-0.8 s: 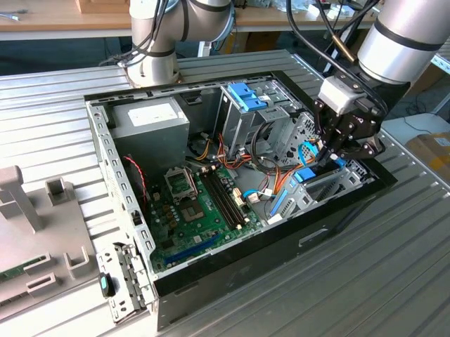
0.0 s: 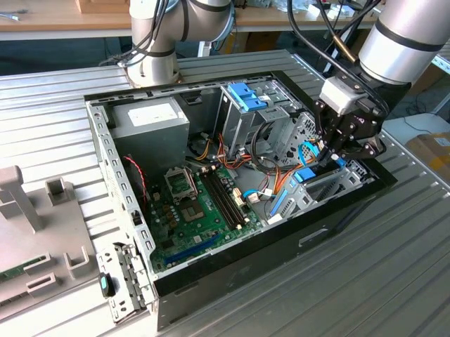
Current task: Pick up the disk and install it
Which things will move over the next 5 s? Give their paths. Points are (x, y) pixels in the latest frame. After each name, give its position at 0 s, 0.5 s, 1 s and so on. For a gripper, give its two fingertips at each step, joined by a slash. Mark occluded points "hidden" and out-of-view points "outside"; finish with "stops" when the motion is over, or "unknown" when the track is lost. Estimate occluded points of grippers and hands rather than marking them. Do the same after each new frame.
gripper: (325, 160)/(327, 162) (325, 160)/(327, 163) (324, 161)/(326, 164) (323, 162)/(326, 165) (323, 162)/(326, 165) (324, 158)/(329, 163) (327, 154)/(332, 160) (332, 146)/(338, 152) (335, 142)/(341, 148) stops

